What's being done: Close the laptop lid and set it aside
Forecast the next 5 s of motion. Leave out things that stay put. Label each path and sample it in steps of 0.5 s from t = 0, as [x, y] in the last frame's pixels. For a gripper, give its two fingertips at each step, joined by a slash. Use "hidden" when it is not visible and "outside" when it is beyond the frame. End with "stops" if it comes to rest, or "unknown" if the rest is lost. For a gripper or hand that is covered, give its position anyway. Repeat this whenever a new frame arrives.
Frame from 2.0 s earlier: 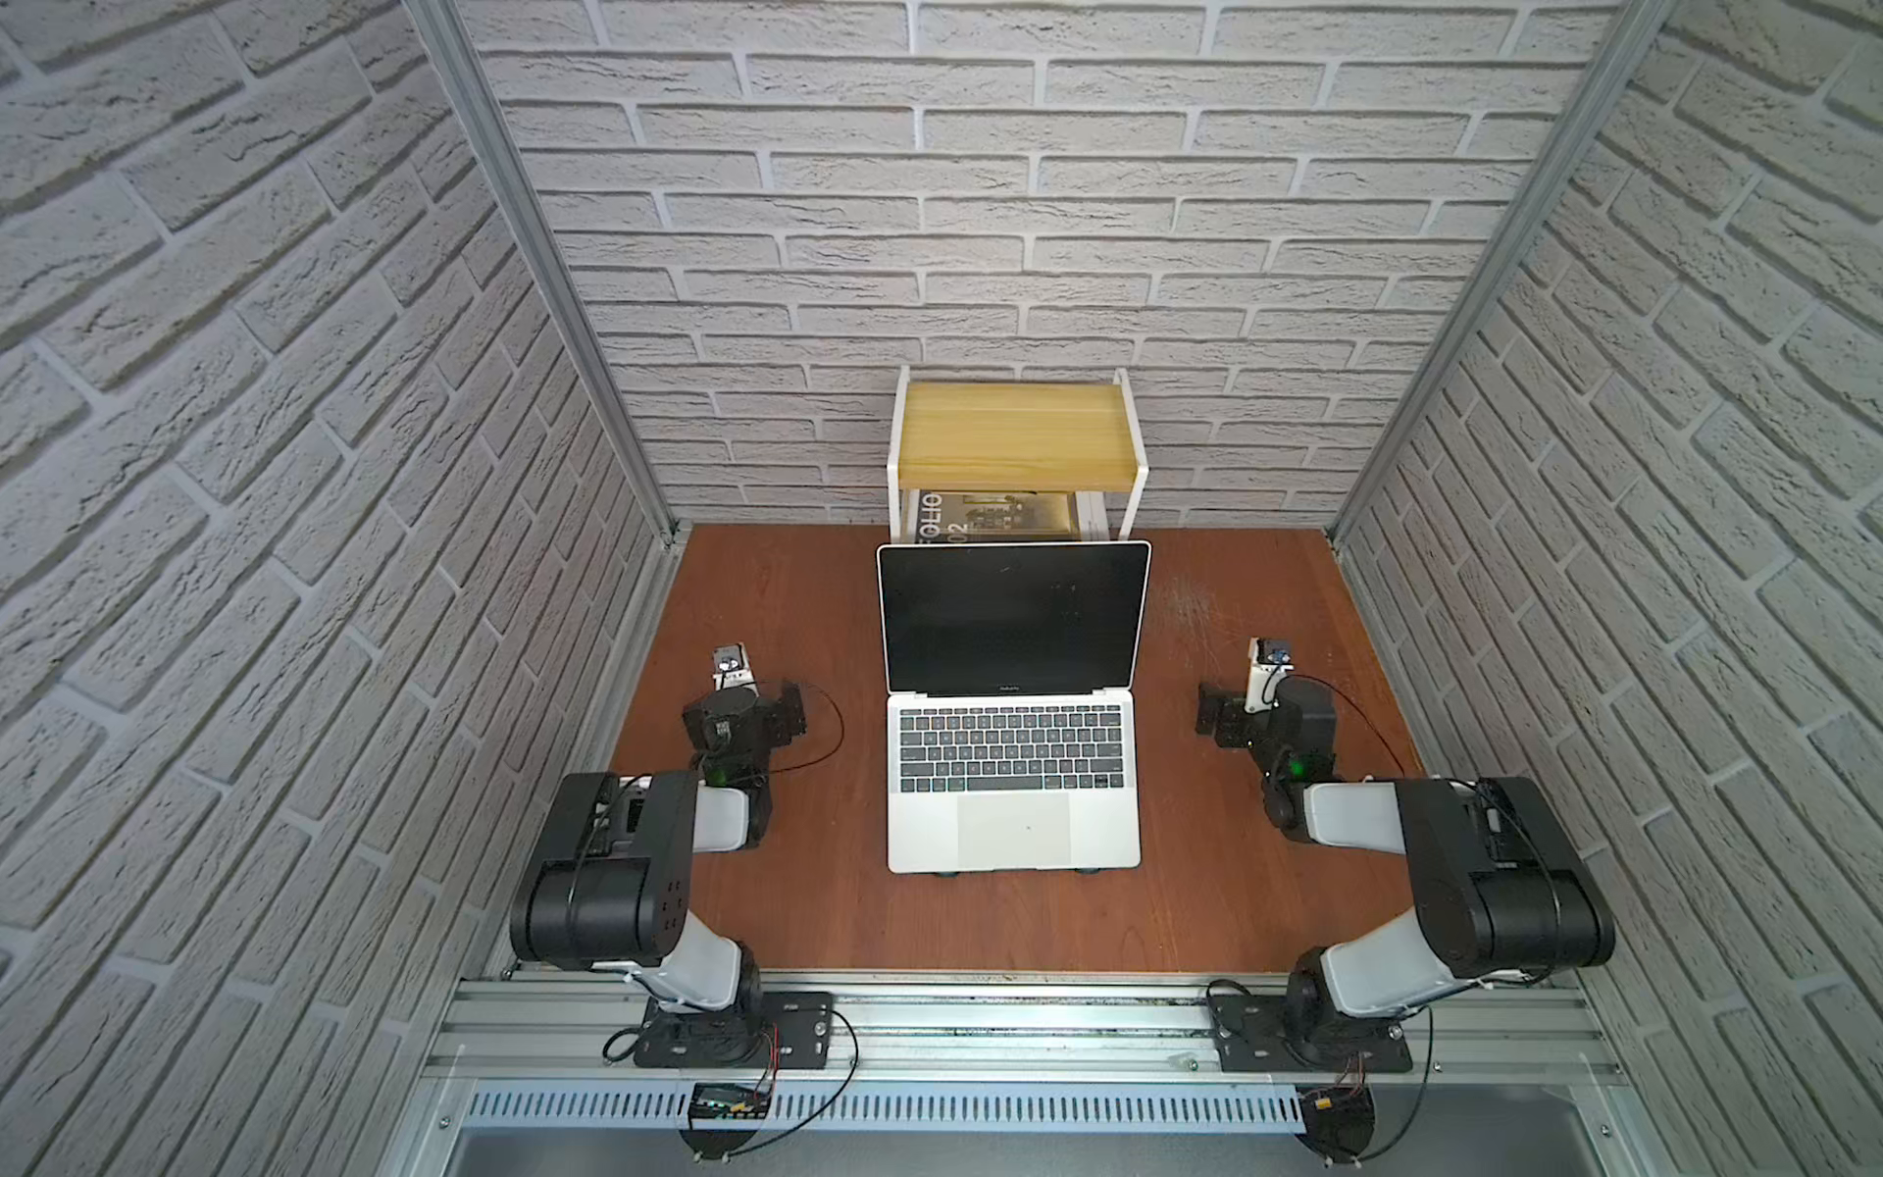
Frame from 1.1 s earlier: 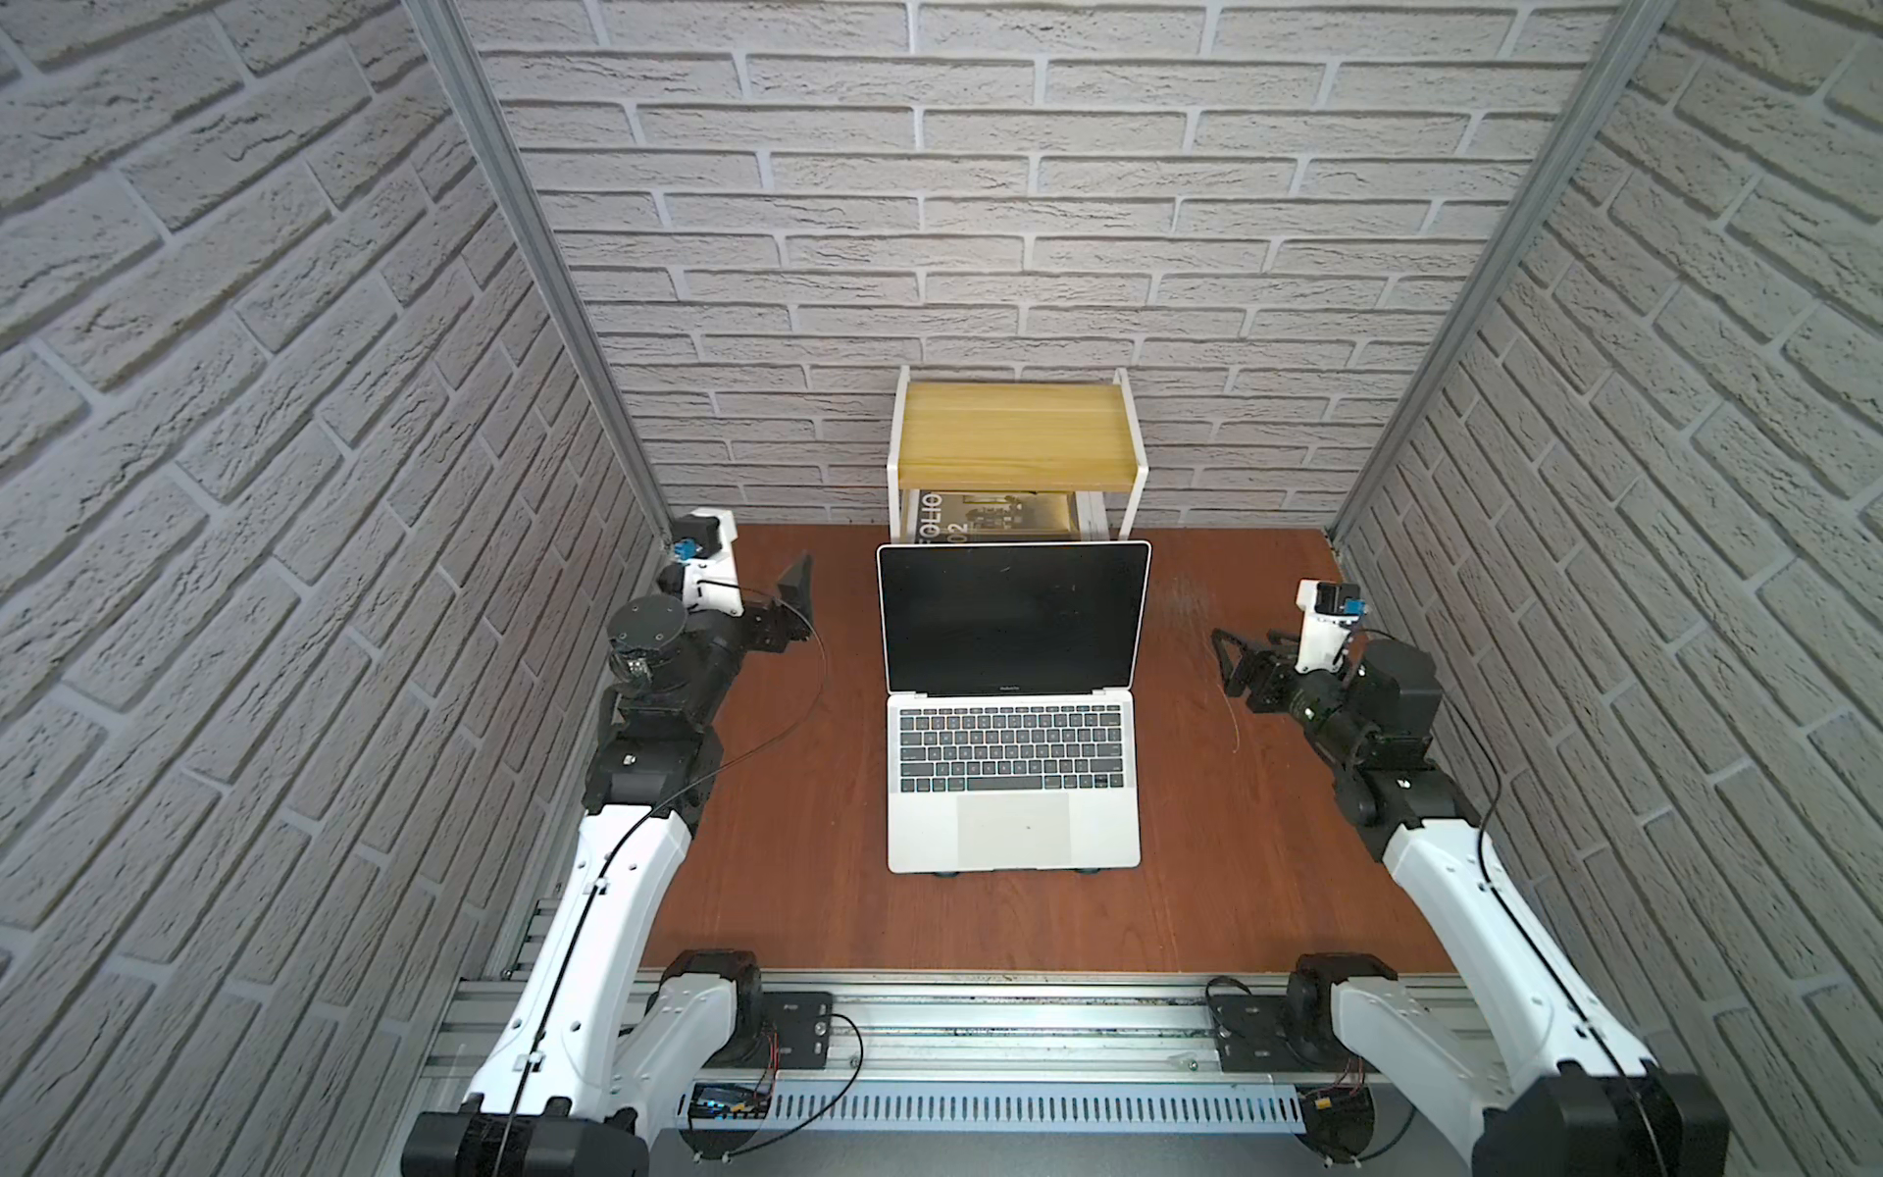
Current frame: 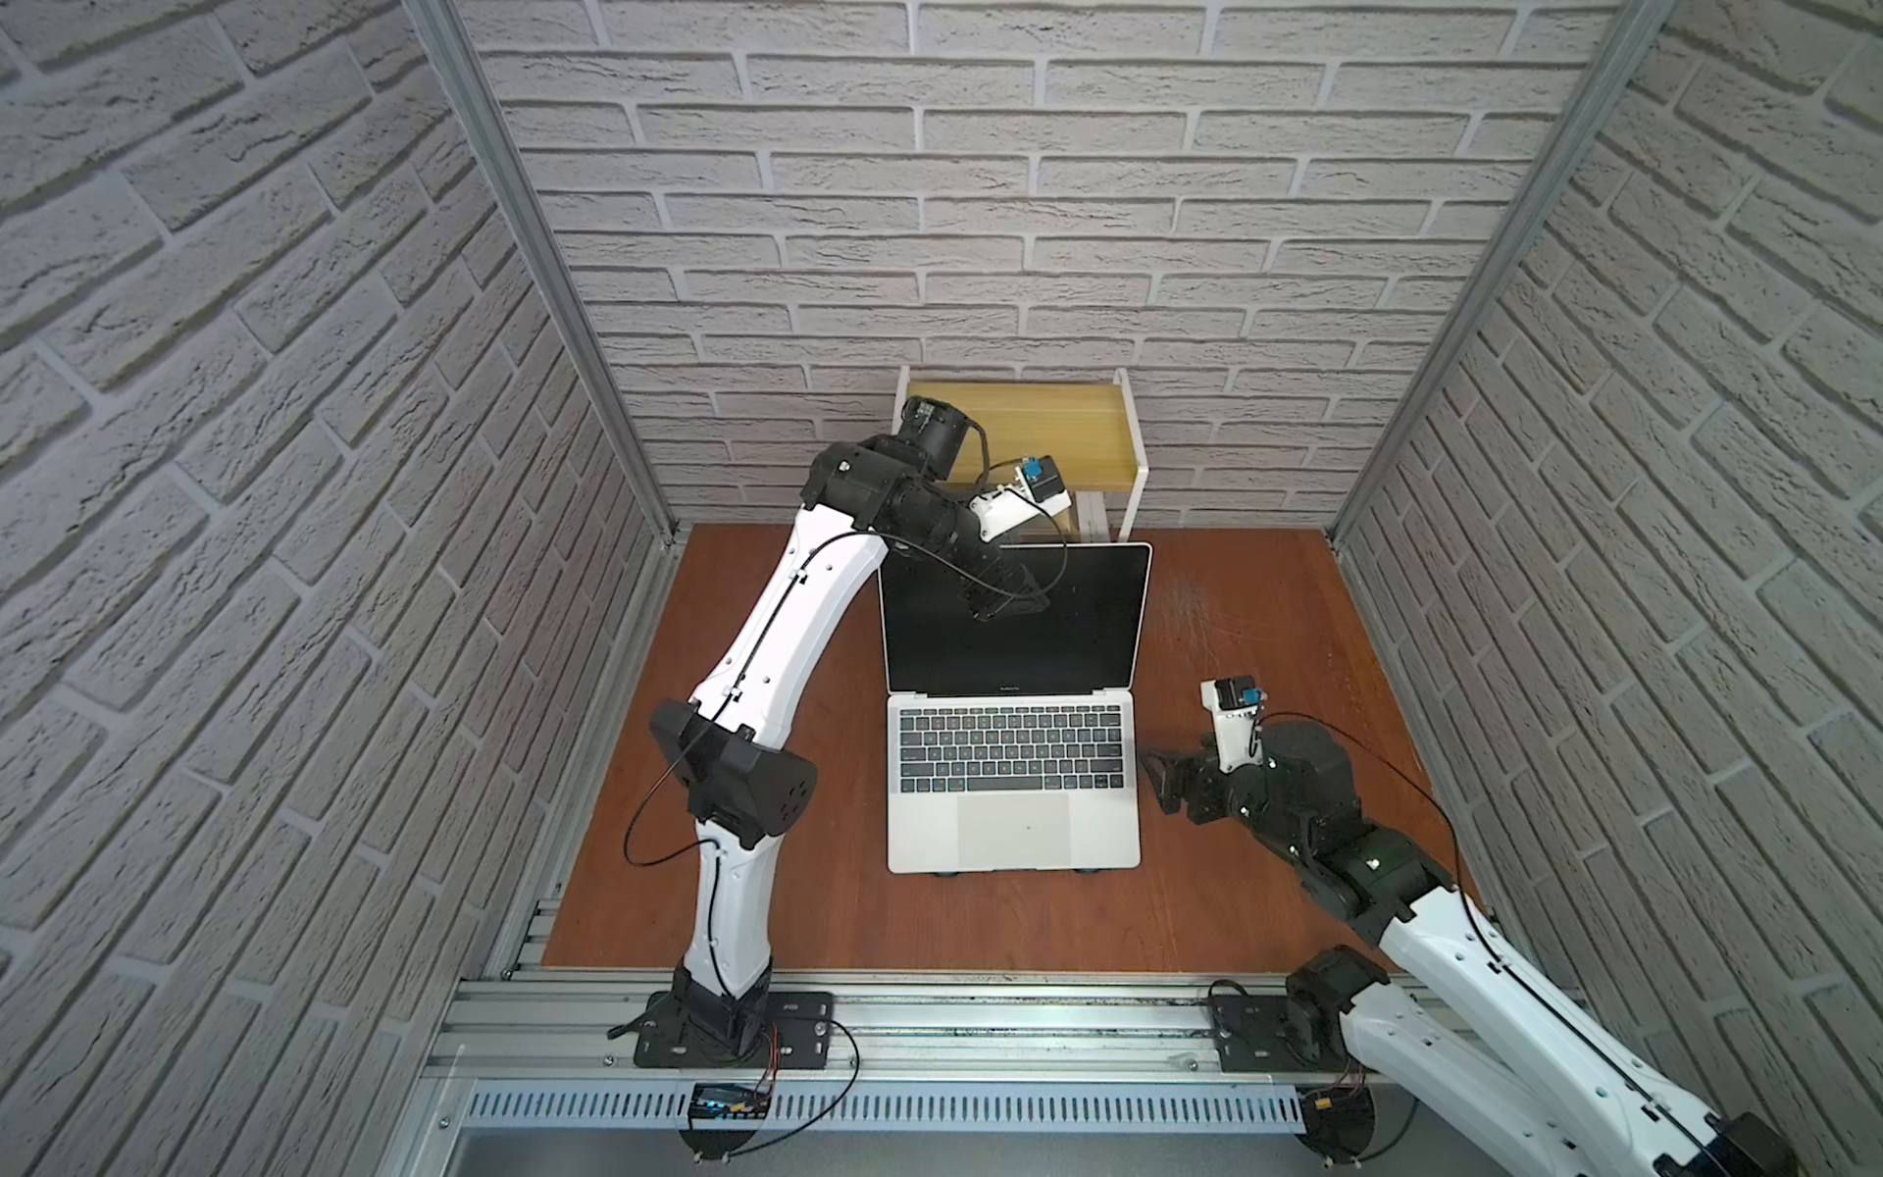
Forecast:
silver laptop: [1012, 706] [1015, 709] [1015, 715] [1012, 728] [1024, 735] [1027, 745] [1033, 760] [1035, 767] [1040, 776] stops
robot's left gripper: [1019, 542]/[1044, 601] [1027, 556]/[1046, 603] [1042, 591]/[1056, 635] [1038, 602]/[1052, 648] [1053, 611]/[1066, 658] [1057, 629]/[1067, 678] [1066, 653]/[1079, 708] [1070, 663]/[1089, 732] [1079, 690]/[1098, 759] [1080, 723]/[1101, 799] [1081, 731]/[1107, 819]
robot's right gripper: [1142, 752]/[1200, 738] [1139, 753]/[1198, 747] [1145, 752]/[1204, 751] [1144, 756]/[1202, 756] [1138, 760]/[1195, 764] [1138, 755]/[1192, 763] [1142, 747]/[1196, 756] [1162, 746]/[1219, 757] [1251, 662]/[1319, 673] [1161, 650]/[1223, 647] [1142, 686]/[1202, 684]

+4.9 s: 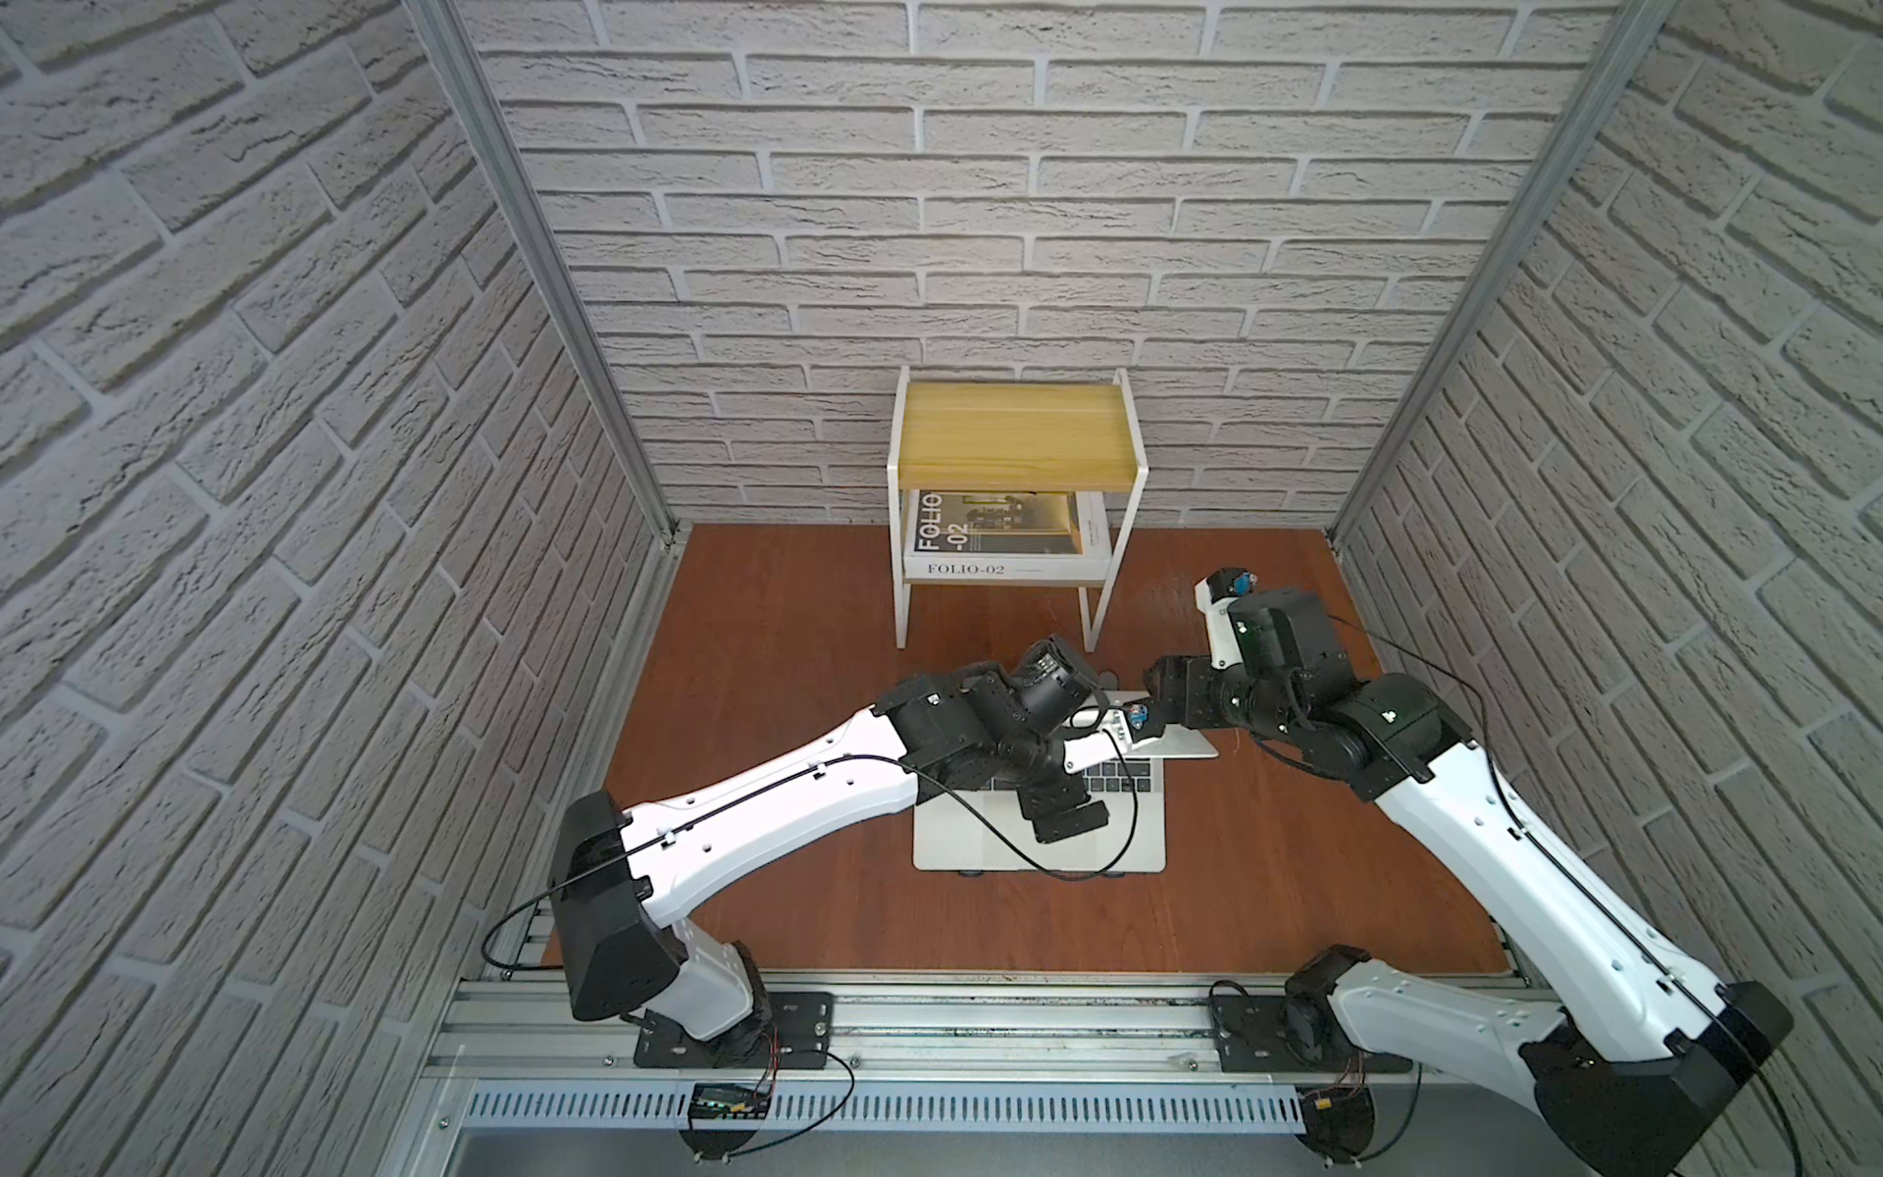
robot's left gripper: [1080, 729]/[1106, 815] [1054, 702]/[1092, 795] [860, 685]/[925, 697] [868, 733]/[922, 733] [882, 760]/[931, 761] [901, 768]/[942, 767] [921, 770]/[955, 770] [927, 771]/[949, 770] [945, 762]/[955, 763] [938, 763]/[947, 762] [926, 758]/[934, 755]
robot's right gripper: [1146, 676]/[1206, 673] [1135, 705]/[1193, 703] [1127, 717]/[1182, 720] [1123, 724]/[1173, 729] [1126, 744]/[1174, 753] [1140, 785]/[1183, 798] [1136, 792]/[1172, 803] [1130, 785]/[1160, 794] [1132, 776]/[1153, 783] [1135, 772]/[1152, 779] [1135, 752]/[1145, 761]

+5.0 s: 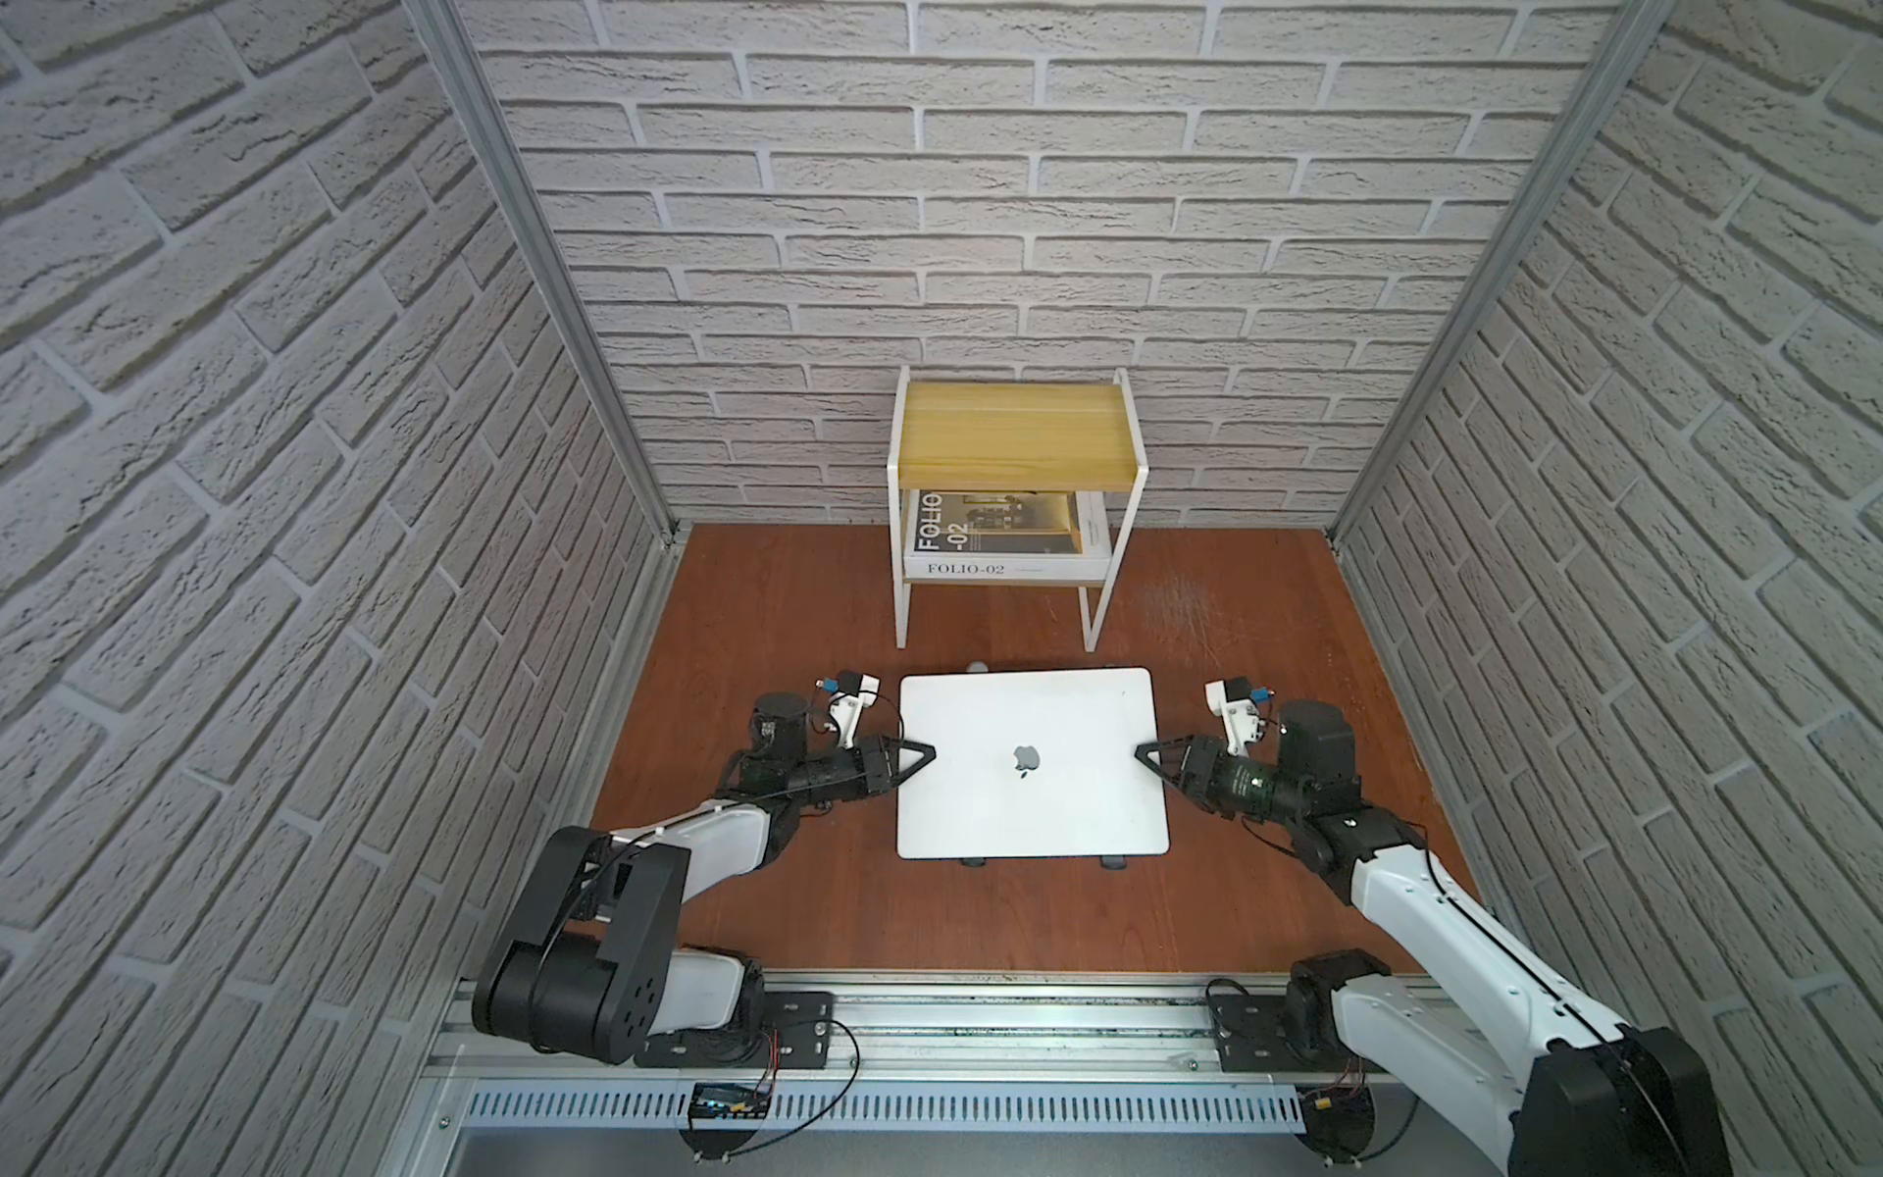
silver laptop: [1030, 765] [1033, 747] [1033, 697] [1023, 612] [1016, 507] [1003, 434] [1001, 419] [1002, 415] [1003, 410] [1012, 415] [1015, 420]
robot's left gripper: [926, 757]/[934, 754] [923, 738]/[931, 736] [915, 693]/[924, 690] [900, 610]/[911, 606] [892, 498]/[904, 491] [890, 418]/[901, 408] [895, 418]/[908, 406] [896, 408]/[917, 392] [897, 405]/[924, 389] [893, 420]/[931, 400] [893, 430]/[933, 411]
robot's right gripper: [1135, 751]/[1145, 760] [1143, 738]/[1150, 746] [1152, 686]/[1156, 692] [1152, 604]/[1153, 609] [1154, 502]/[1155, 508] [1128, 437]/[1130, 445] [1118, 420]/[1120, 428] [1123, 396]/[1125, 403] [1125, 386]/[1127, 392] [1132, 392]/[1134, 399] [1129, 402]/[1132, 410]

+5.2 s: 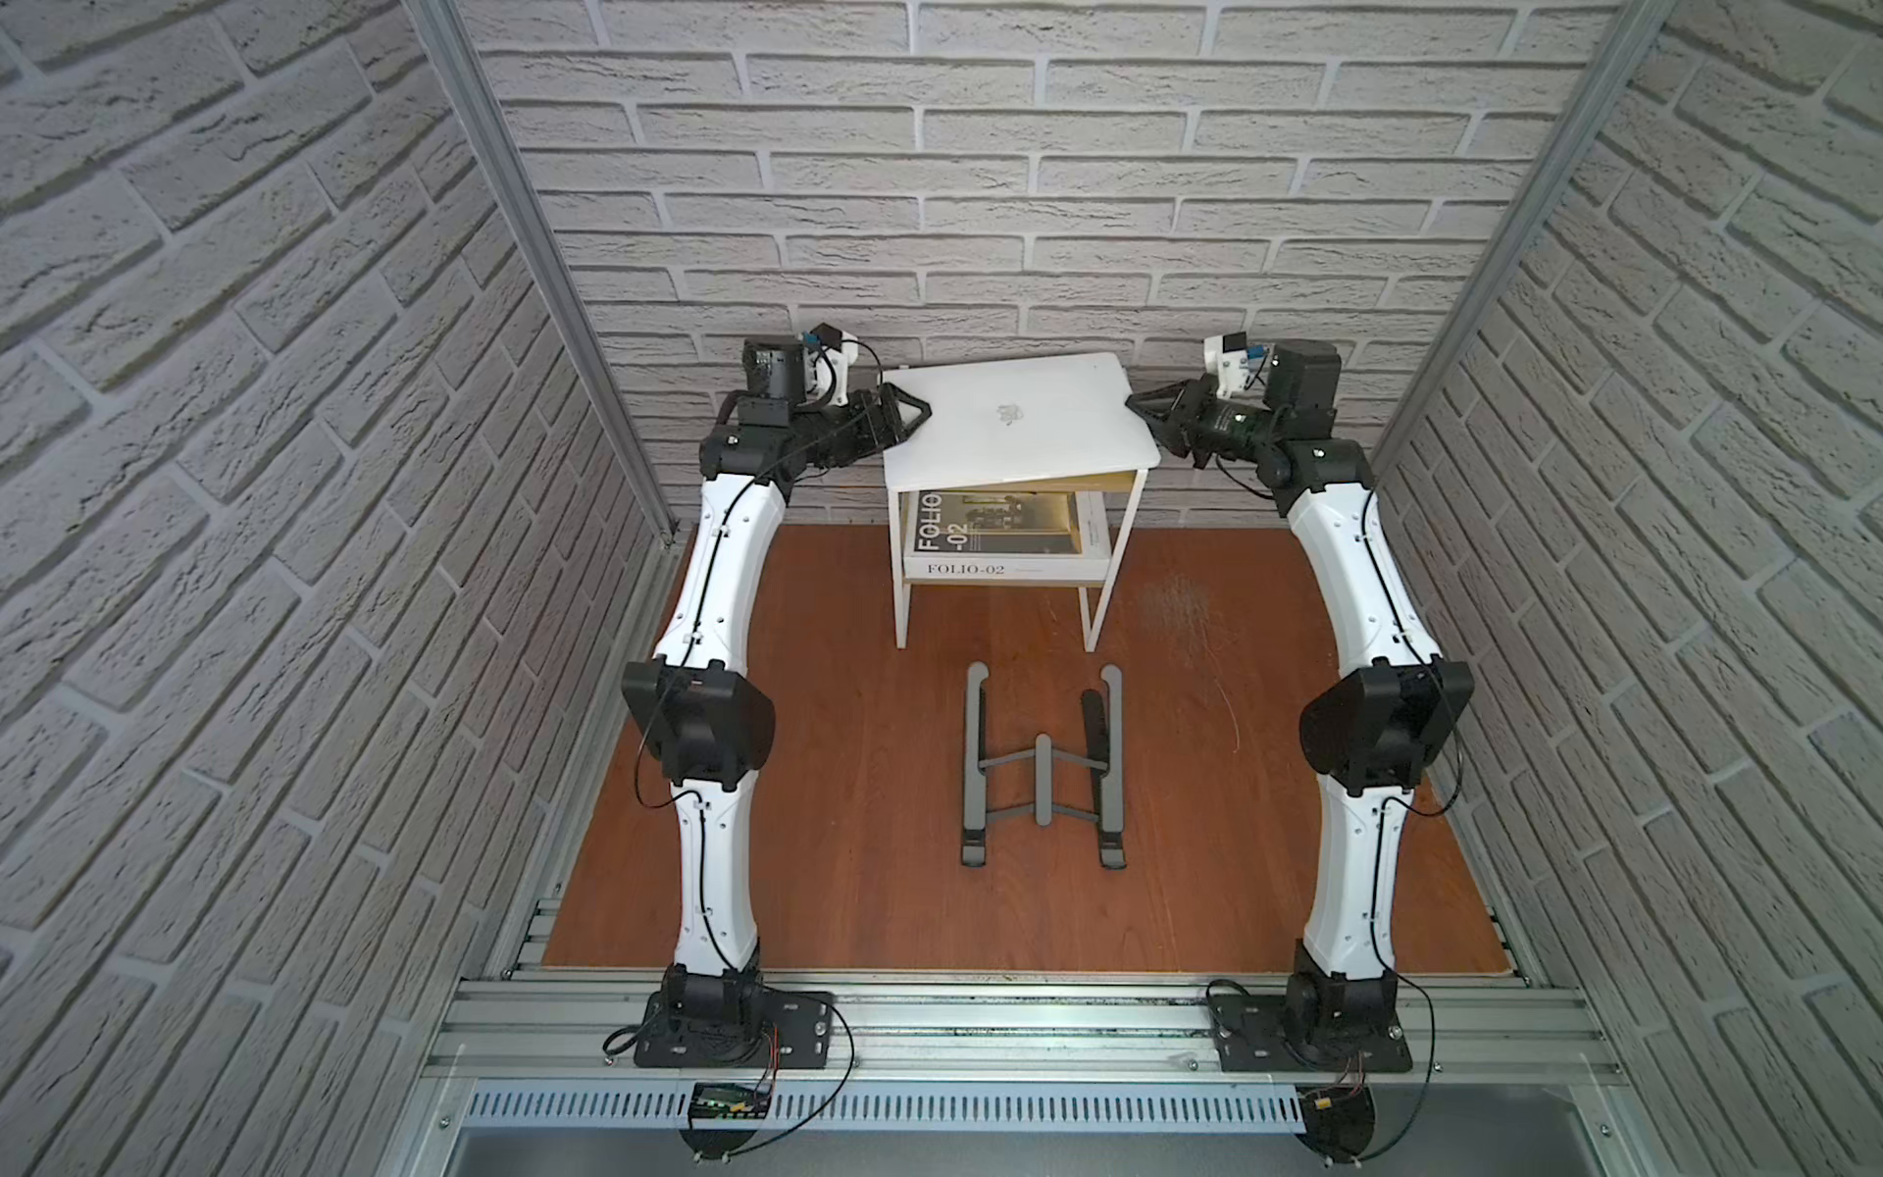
robot's left gripper: [892, 429]/[932, 411] [889, 424]/[925, 410] [887, 413]/[922, 401] [879, 400]/[917, 389] [823, 355]/[880, 340] [802, 470]/[883, 482] [731, 669]/[813, 673] [680, 741]/[756, 719] [699, 733]/[770, 713] [704, 716]/[773, 698] [710, 695]/[778, 679]
robot's right gripper: [1128, 402]/[1132, 410] [1130, 398]/[1138, 412] [1137, 421]/[1150, 439] [1176, 426]/[1199, 446] [1231, 496]/[1270, 511] [1260, 632]/[1318, 639] [1252, 711]/[1331, 721] [1248, 726]/[1324, 741] [1231, 718]/[1303, 730] [1230, 695]/[1301, 706] [1220, 689]/[1287, 696]

